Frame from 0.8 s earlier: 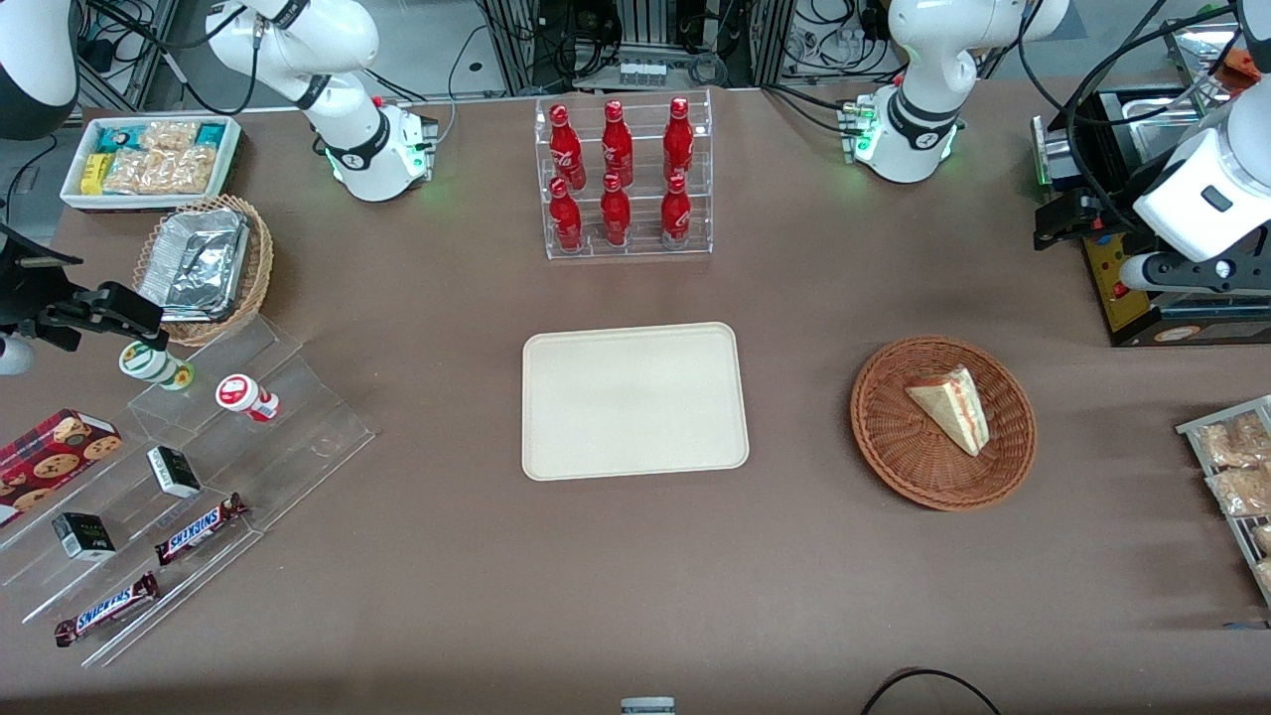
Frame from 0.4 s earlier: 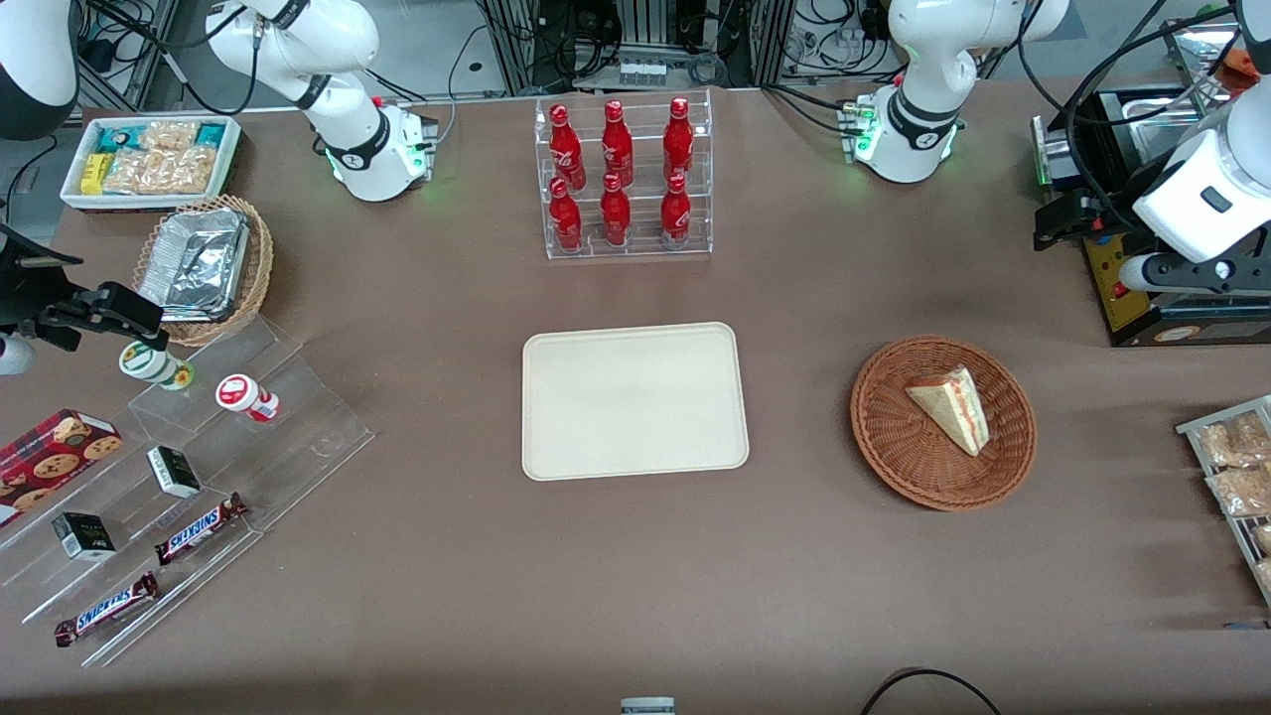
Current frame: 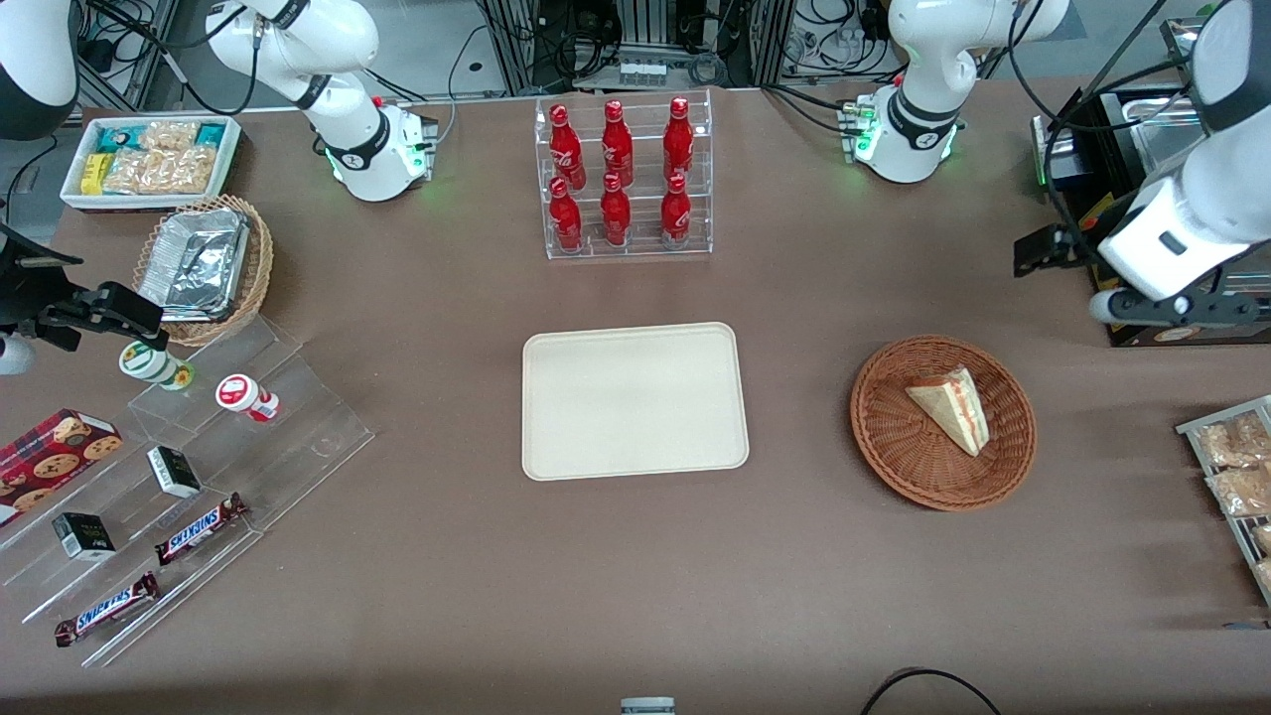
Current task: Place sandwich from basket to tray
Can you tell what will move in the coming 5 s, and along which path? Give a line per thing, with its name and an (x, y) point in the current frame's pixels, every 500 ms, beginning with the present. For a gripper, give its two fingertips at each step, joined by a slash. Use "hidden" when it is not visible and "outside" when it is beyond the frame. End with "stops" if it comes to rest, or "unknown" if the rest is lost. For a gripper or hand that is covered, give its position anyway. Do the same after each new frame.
triangular sandwich: (955, 407) (955, 407) (955, 407) (955, 407) (955, 407) (955, 407) (955, 407) (955, 407) (958, 405) (946, 394) (881, 382)
gripper: (1021, 269)/(1098, 271) (1004, 306)/(1076, 307) (989, 334)/(1055, 334) (983, 362)/(1041, 344) (973, 389)/(1014, 352) (948, 400)/(984, 361) (936, 401)/(974, 364) (934, 409)/(971, 373) (943, 399)/(959, 383) (957, 376)/(964, 370) (880, 356)/(889, 352)

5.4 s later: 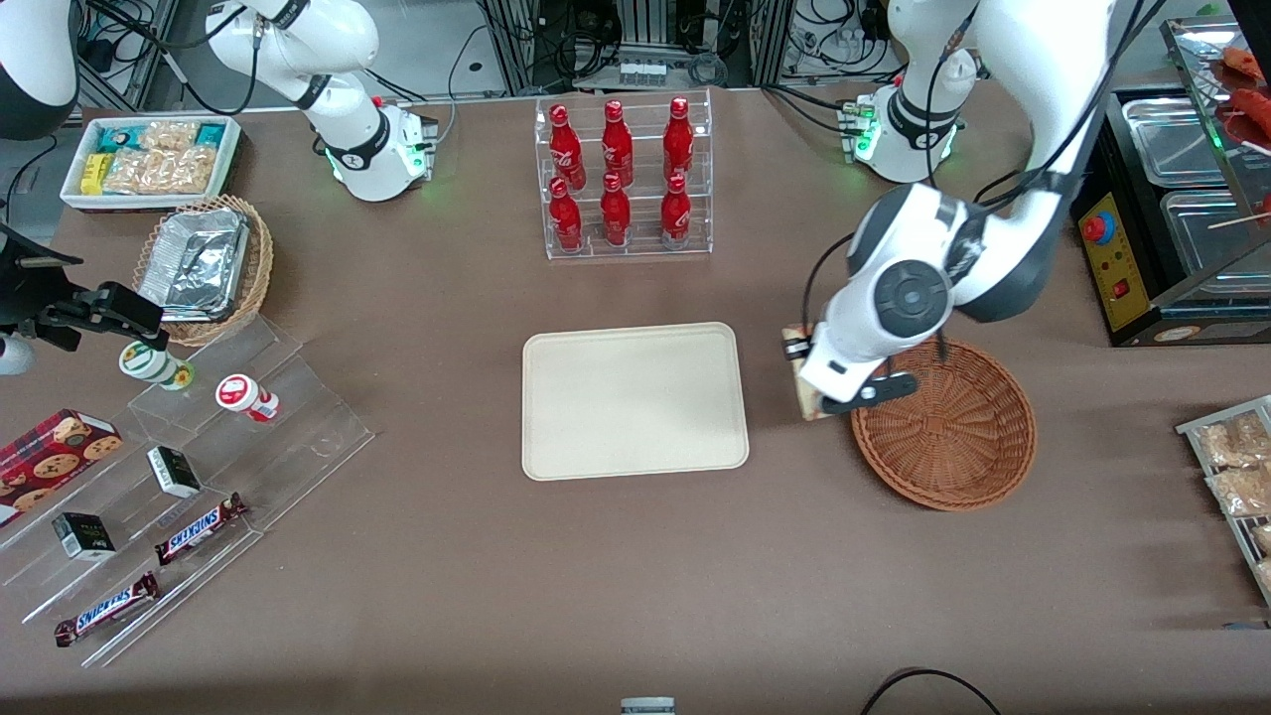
triangular sandwich: (810, 375) (743, 387) (677, 399) (658, 401) stops
gripper: (814, 350)/(823, 347) (701, 363)/(709, 361) (657, 376)/(665, 374) (650, 380)/(658, 378) (647, 382)/(657, 380) (629, 388)/(672, 375) (631, 376)/(685, 360) (684, 360)/(745, 356) (778, 369)/(844, 361) (843, 385)/(910, 373) (923, 329)/(995, 321)

